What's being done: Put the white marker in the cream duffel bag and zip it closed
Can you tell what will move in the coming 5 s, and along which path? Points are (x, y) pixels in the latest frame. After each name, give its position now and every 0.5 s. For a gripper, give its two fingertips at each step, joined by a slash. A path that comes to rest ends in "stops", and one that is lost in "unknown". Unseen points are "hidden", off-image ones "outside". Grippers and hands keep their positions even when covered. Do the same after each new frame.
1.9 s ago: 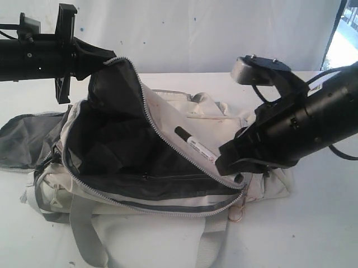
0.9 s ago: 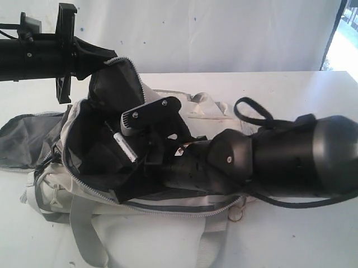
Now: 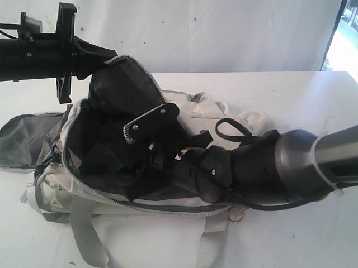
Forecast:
robot's left gripper: (120, 57)/(120, 56) (121, 79)/(121, 78) (117, 115)/(117, 115) (106, 129)/(123, 125) (45, 116)/(75, 121) (73, 125)/(101, 136) (140, 166)/(168, 189) (176, 181)/(207, 209) (178, 178)/(210, 204) (178, 176)/(211, 201) (178, 176)/(211, 201)
robot's right gripper: (134, 170)/(163, 150) (118, 221)/(148, 210) (202, 222)/(221, 218) (223, 208)/(241, 207) (243, 196)/(261, 197) (248, 175)/(266, 177) (250, 182)/(267, 183) (247, 171)/(271, 174) (243, 173)/(260, 176) (241, 182)/(258, 185) (243, 179)/(245, 180)

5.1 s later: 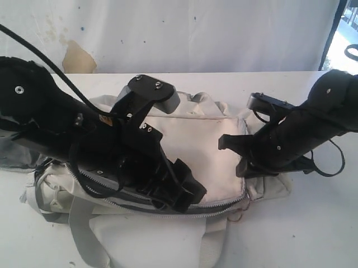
robot's left gripper: (178, 176)/(211, 201) (204, 193)/(237, 219) (219, 203)/(257, 203) (226, 195)/(263, 196) (219, 189)/(254, 193) (226, 179)/(258, 183) (234, 188)/(255, 191) (234, 183)/(255, 187) (243, 182)/(245, 182) (245, 202)/(247, 203) (235, 231)/(237, 232)
robot's right gripper: (237, 174)/(239, 174) (222, 135)/(224, 136) (224, 143)/(226, 143) (224, 142)/(226, 143) (224, 144)/(226, 145) (224, 145)/(226, 145) (224, 145)/(226, 146) (224, 145)/(226, 146) (224, 144)/(226, 145) (226, 153)/(228, 154) (228, 156)/(230, 157)

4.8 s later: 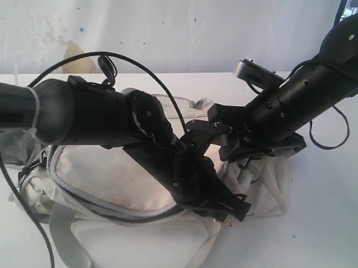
robot's left gripper: (233, 218)/(234, 219) (234, 234)/(235, 235) (176, 222)/(177, 223) (110, 191)/(111, 192) (38, 190)/(39, 190) (14, 164)/(15, 164) (25, 167)/(27, 167) (26, 166)/(27, 166) (28, 160)/(29, 160) stops
robot's right gripper: (224, 160)/(226, 160) (229, 156)/(231, 156) (238, 155)/(240, 156) (242, 152)/(244, 152) (244, 150)/(246, 150) (244, 150)/(246, 150) (231, 143)/(243, 140) (199, 135)/(222, 126) (196, 148)/(220, 133) (110, 154)/(136, 129) (75, 187)/(101, 158)

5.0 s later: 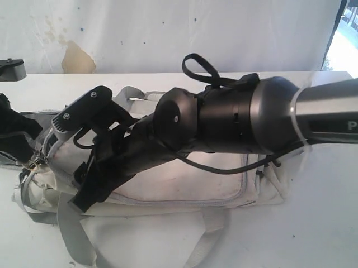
cream duffel bag: (142, 157) (142, 157) (142, 157) (142, 157) (140, 157) (137, 159) stops
robot's left gripper: (28, 160)/(30, 160) (32, 158)/(34, 158) (36, 151)/(37, 151) (36, 151)/(37, 151) (21, 141)/(22, 141) (21, 124)/(22, 124) (29, 104)/(30, 104) (40, 83)/(41, 83) (26, 80)/(54, 83) (12, 75)/(46, 74) (12, 89)/(13, 88)
robot's right gripper: (75, 187)/(101, 158) (55, 187)/(83, 155) (59, 186)/(75, 168) (66, 178)/(68, 176) (63, 178)/(65, 176) (60, 177)/(62, 174) (63, 187)/(64, 184) (67, 189)/(69, 186) (75, 212)/(90, 186) (93, 175)/(119, 160) (200, 147)/(212, 145)

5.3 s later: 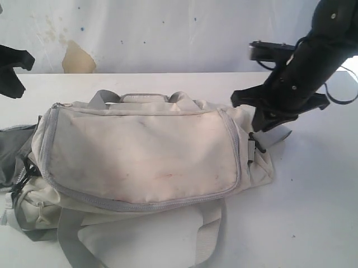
robot's left gripper: (22, 95)/(22, 95) outside outside outside outside outside outside outside outside outside outside
robot's right gripper: (253, 129)/(259, 129) (322, 131)/(328, 131) (354, 95)/outside outside outside outside outside outside outside outside outside

